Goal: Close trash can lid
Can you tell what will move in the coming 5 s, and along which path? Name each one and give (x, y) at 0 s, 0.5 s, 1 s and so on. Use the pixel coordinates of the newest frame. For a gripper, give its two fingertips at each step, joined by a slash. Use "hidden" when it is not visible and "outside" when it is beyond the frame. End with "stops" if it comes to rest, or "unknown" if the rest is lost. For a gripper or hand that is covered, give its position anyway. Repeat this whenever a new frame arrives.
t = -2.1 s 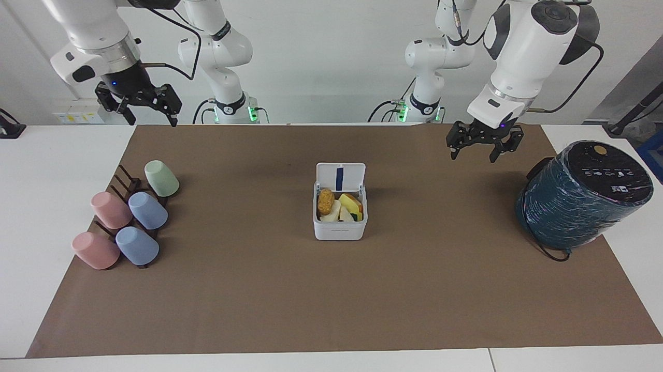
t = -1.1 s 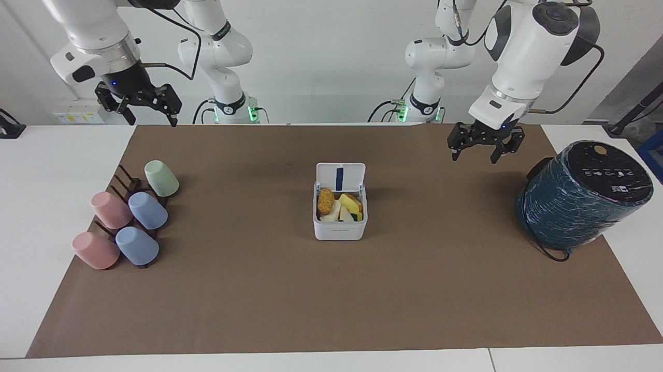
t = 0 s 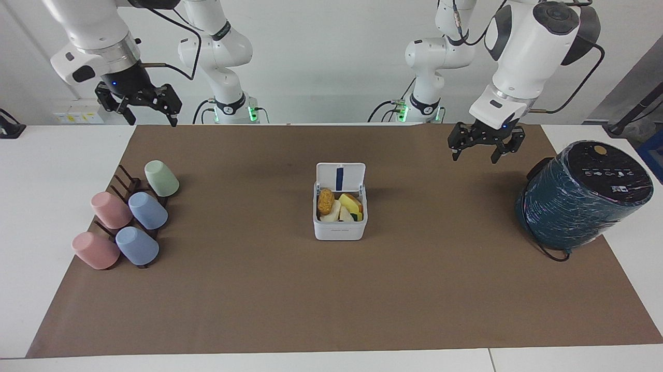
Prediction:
robot's left gripper: (456, 158)/(492, 161) (466, 159)/(502, 160) (495, 157)/(530, 155) (498, 157)/(535, 154) (478, 155)/(516, 155) (448, 151)/(485, 152) (459, 153)/(496, 153) (463, 153)/(500, 153) (466, 154)/(503, 153) (464, 154)/(500, 154) (395, 143)/(427, 143)

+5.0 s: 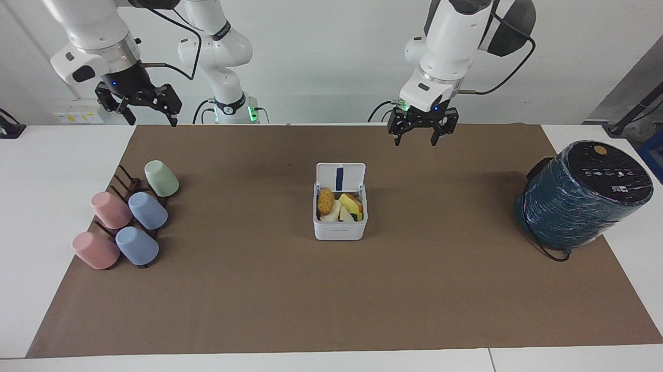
white trash can lid: (340, 177) (340, 177) (340, 177) (340, 178) (340, 182) (340, 190) (340, 199) stops
robot's left gripper: (397, 143)/(431, 143) (363, 141)/(370, 141) (352, 152)/(353, 152) (345, 167)/(345, 167) (341, 178)/(341, 178) (338, 191)/(338, 191) (341, 205)/(341, 205) (341, 211)/(341, 211) (342, 210)/(342, 210) (388, 206)/(388, 206) (476, 202)/(477, 202)

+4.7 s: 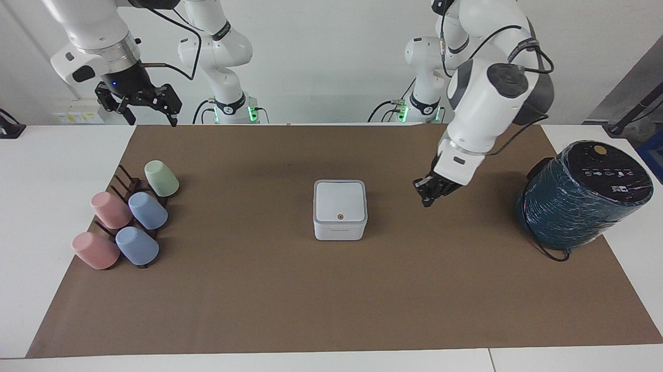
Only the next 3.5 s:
robot's left gripper: (425, 205)/(426, 205) (493, 197)/(493, 197) (521, 166)/(522, 166) (516, 152)/(540, 152) (510, 145)/(547, 145) (507, 143)/(545, 144) (498, 143)/(537, 145) (500, 143)/(538, 145)

